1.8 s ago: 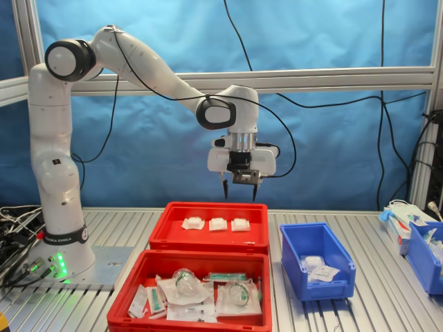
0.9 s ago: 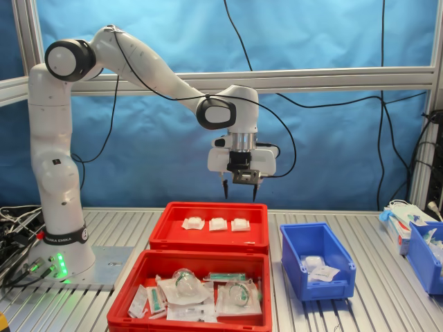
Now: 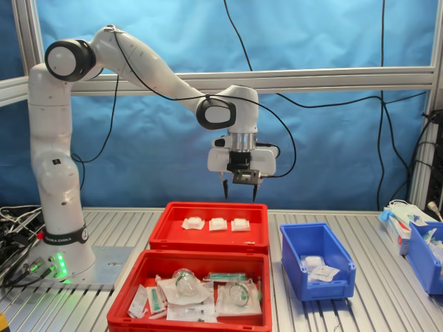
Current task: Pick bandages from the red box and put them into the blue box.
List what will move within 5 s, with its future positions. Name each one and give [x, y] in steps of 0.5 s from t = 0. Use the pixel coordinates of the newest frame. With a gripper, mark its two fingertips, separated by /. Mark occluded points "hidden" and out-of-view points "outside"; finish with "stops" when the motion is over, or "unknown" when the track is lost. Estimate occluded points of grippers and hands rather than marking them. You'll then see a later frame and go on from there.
gripper: [227, 195]/[254, 197] [227, 195]/[254, 197] [227, 195]/[254, 197] [227, 194]/[253, 196] [223, 193]/[248, 194] [218, 195]/[241, 195] [217, 205]/[240, 204] [210, 216]/[231, 216] [208, 220]/[229, 220] [207, 226]/[228, 226] [210, 223]/[230, 222]

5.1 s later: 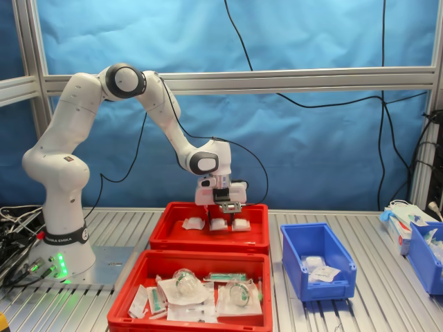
white wrapped bandage: [218, 224] [219, 224] [220, 224] [221, 224] [227, 226] [231, 222] [243, 202] [255, 187] [262, 182] [262, 177] [260, 171]
gripper: [209, 223]/[230, 222] [209, 223]/[229, 222] [211, 223]/[226, 222] [216, 222]/[223, 222] [223, 223]/[227, 223] [229, 224]/[233, 224] [241, 198]/[245, 199] [256, 184]/[260, 184] [263, 179]/[268, 179] [264, 175]/[268, 175] [260, 168]/[264, 168]

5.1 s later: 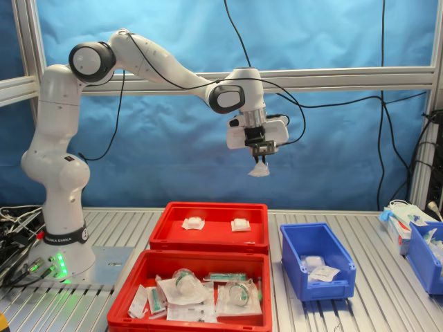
white wrapped bandage: [260, 169] [264, 167] [284, 179] [302, 201] [315, 205] [321, 204] [322, 203] [322, 212] [318, 233] [306, 251] [303, 255]
gripper: [259, 167]/[263, 166] [264, 163]/[267, 163] [285, 176]/[289, 176] [302, 195]/[307, 194] [317, 203]/[321, 202] [320, 199]/[325, 198] [321, 197]/[325, 197] [321, 197]/[326, 196] [319, 197]/[328, 196] [313, 198]/[334, 195] [310, 198]/[337, 195]

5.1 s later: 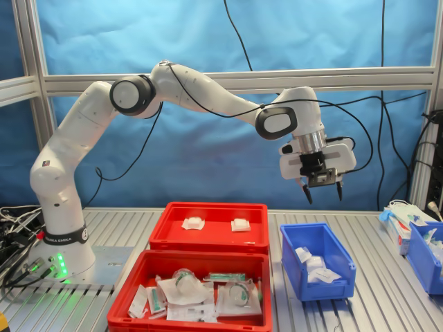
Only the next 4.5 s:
gripper: [310, 198]/[337, 195] [310, 198]/[337, 194] [308, 194]/[334, 190] [303, 180]/[329, 175] [289, 175]/[315, 170] [266, 170]/[291, 166] [255, 161]/[279, 155] [246, 165]/[269, 160] [245, 182]/[271, 179] [244, 183]/[271, 181]

